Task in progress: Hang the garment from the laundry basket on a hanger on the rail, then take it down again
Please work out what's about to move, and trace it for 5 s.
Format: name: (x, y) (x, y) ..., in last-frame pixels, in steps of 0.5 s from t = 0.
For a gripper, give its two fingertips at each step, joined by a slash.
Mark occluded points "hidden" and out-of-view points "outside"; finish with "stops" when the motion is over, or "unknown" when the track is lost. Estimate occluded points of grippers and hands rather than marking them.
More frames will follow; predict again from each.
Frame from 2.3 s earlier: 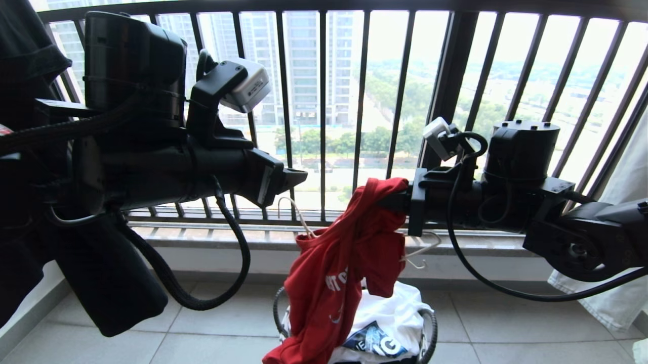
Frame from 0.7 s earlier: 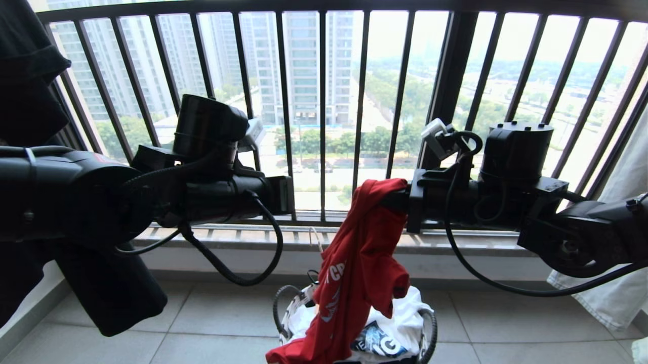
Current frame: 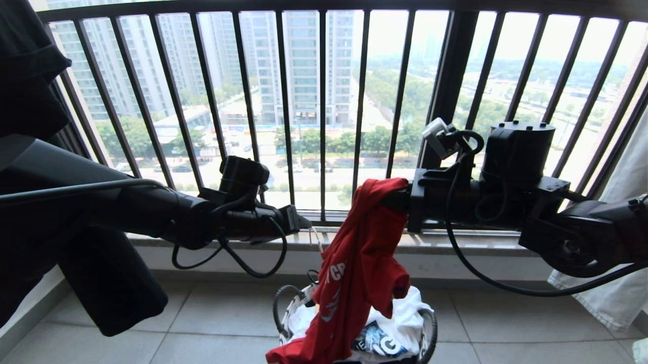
red printed T-shirt: (348, 275) (348, 275) (348, 275) (348, 275) (348, 275) (349, 275) (350, 276) (350, 276) (354, 272) (358, 268) (360, 267)
white wire hanger: (345, 272) (345, 272) (345, 272) (345, 272) (346, 272) (348, 269) (350, 265) (352, 261) (350, 250) (348, 238) (346, 230)
robot's left gripper: (289, 229)/(311, 221) (294, 232)/(323, 219) (303, 228)/(333, 214) (311, 231)/(342, 217) (321, 230)/(352, 215) (326, 230)/(348, 219) (335, 226)/(337, 225) (331, 207)/(333, 206) (326, 179)/(329, 178) (326, 168)/(329, 167) (326, 161)/(329, 160)
robot's right gripper: (359, 194)/(360, 193) (359, 194)/(359, 193) (358, 195)/(359, 194) (358, 195)/(359, 194) (359, 195)/(359, 194) (359, 194)/(359, 194) (359, 195)/(359, 194) (359, 195)/(359, 194) (363, 186)/(364, 185) (371, 179)/(371, 179) (372, 184)/(373, 183)

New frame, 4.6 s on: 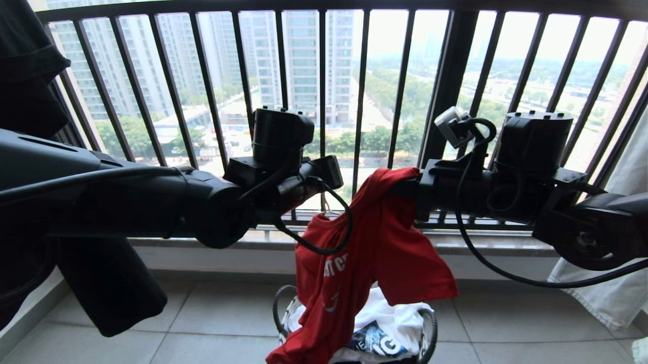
red printed T-shirt: (358, 267) (361, 267) (363, 267) (364, 264) (366, 266) (367, 273) (367, 280) (366, 283) (365, 280) (366, 276) (366, 274)
white wire hanger: (347, 236) (346, 228) (347, 224) (347, 219) (348, 216) (347, 214) (345, 211) (342, 208) (339, 202) (338, 191) (335, 183)
robot's left gripper: (327, 167)/(329, 166) (326, 160)/(329, 159) (329, 150)/(332, 150) (323, 144)/(326, 143) (318, 137)/(321, 136) (319, 137)/(322, 136) (314, 131)/(317, 130) (312, 128)/(315, 127) (309, 122)/(312, 121) (303, 105)/(307, 103) (298, 96)/(302, 94)
robot's right gripper: (370, 182)/(371, 181) (373, 183)/(374, 182) (372, 185)/(373, 183) (370, 189)/(380, 176) (374, 206)/(390, 179) (379, 214)/(398, 186) (384, 210)/(404, 181) (409, 199)/(421, 183) (443, 193)/(444, 192) (415, 187)/(416, 186) (370, 190)/(387, 166)

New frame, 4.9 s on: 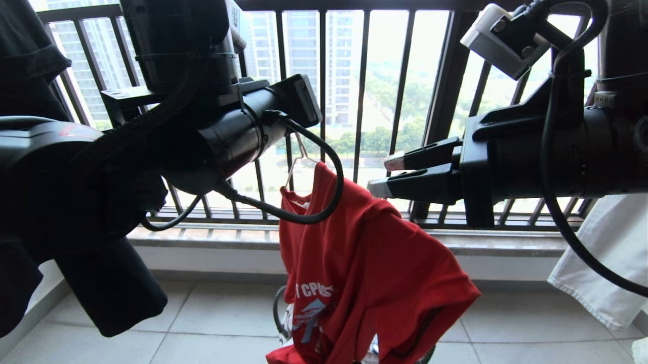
red printed T-shirt: (367, 274) (366, 273) (360, 273) (345, 271) (340, 264) (339, 258) (345, 260) (351, 257) (357, 253) (362, 250) (370, 246)
white wire hanger: (335, 183) (333, 181) (327, 177) (318, 173) (317, 168) (313, 162) (318, 164) (327, 158) (336, 151) (345, 144) (354, 134)
robot's left gripper: (299, 96)/(302, 95) (297, 94)/(301, 92) (294, 88)/(297, 86) (289, 81)/(293, 79) (291, 81)/(295, 79) (291, 80)/(295, 78) (292, 84)/(296, 82) (290, 100)/(322, 87) (275, 123)/(329, 111) (244, 118)/(309, 104) (262, 139)/(271, 137)
robot's right gripper: (374, 188)/(389, 167) (351, 206)/(379, 166) (325, 229)/(358, 183) (313, 230)/(349, 185) (318, 223)/(346, 190) (334, 206)/(337, 202) (337, 207)/(340, 203) (343, 207)/(346, 204) (358, 200)/(361, 197) (375, 190)/(378, 188) (387, 180)/(390, 177)

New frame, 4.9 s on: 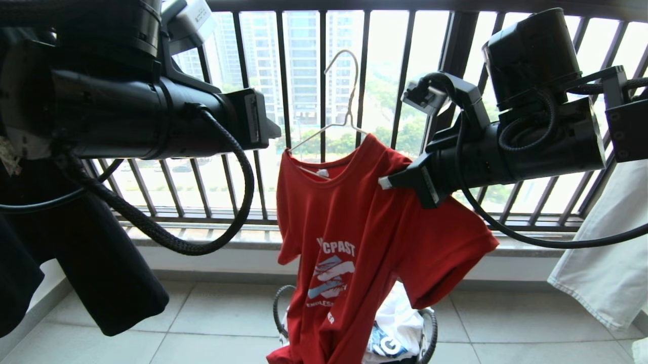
white wire hanger: (353, 135) (357, 129) (359, 123) (359, 118) (354, 116) (350, 107) stops
robot's left gripper: (249, 134)/(280, 128) (262, 155)/(264, 154) (267, 164)/(269, 163) (257, 161)/(284, 151) (248, 153)/(288, 134) (240, 155)/(285, 134) (238, 156)/(285, 134) (238, 158)/(286, 137) (241, 162)/(288, 141) (236, 160)/(286, 139) (233, 162)/(285, 142)
robot's right gripper: (385, 182)/(387, 180) (391, 177)/(395, 175) (393, 176)/(396, 173) (394, 171)/(397, 169) (390, 175)/(392, 173) (386, 168)/(389, 166) stops

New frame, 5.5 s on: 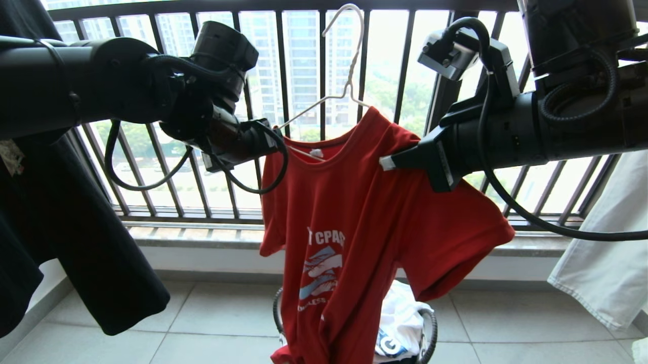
white wire hanger: (350, 104) (352, 102) (353, 100) (352, 101) (351, 101) (353, 95) (356, 94) (354, 93) stops
robot's left gripper: (234, 164)/(284, 146) (233, 158)/(283, 139) (231, 157)/(281, 137) (232, 157)/(282, 137) (234, 158)/(283, 137) (232, 157)/(280, 137) (232, 152)/(279, 129) (234, 152)/(282, 127) (233, 153)/(281, 129) (231, 151)/(279, 127) (227, 145)/(275, 119)
robot's right gripper: (386, 163)/(389, 161) (388, 161)/(391, 159) (388, 161)/(391, 159) (391, 162)/(394, 160) (387, 163)/(391, 160) (391, 159)/(394, 156) (394, 158)/(397, 156) (391, 160)/(394, 157) (392, 152)/(395, 149) stops

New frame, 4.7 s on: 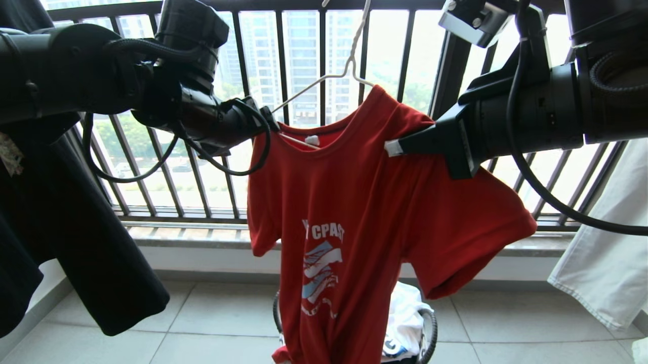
red printed T-shirt: (376, 223) (376, 225) (385, 230) (407, 242) (412, 237) (418, 239) (417, 240) (422, 242) (430, 245) (435, 245) (436, 244)
white wire hanger: (354, 84) (354, 89) (364, 94) (382, 108) (391, 98) (387, 98) (387, 98) (387, 98) (390, 97) (394, 94) (396, 93)
robot's left gripper: (230, 149)/(278, 125) (225, 144)/(274, 118) (234, 144)/(287, 114) (238, 150)/(292, 123) (252, 164)/(304, 144) (253, 164)/(306, 144) (252, 161)/(305, 141) (251, 161)/(304, 140) (251, 161)/(304, 140) (250, 160)/(303, 139) (246, 157)/(299, 136)
robot's right gripper: (391, 148)/(394, 146) (387, 151)/(390, 149) (394, 157)/(398, 156) (408, 169)/(412, 168) (419, 162)/(423, 161) (418, 165)/(422, 164) (417, 168)/(421, 166) (418, 171)/(422, 169) (424, 172)/(427, 170) (429, 173)/(432, 171) (432, 171)/(435, 170)

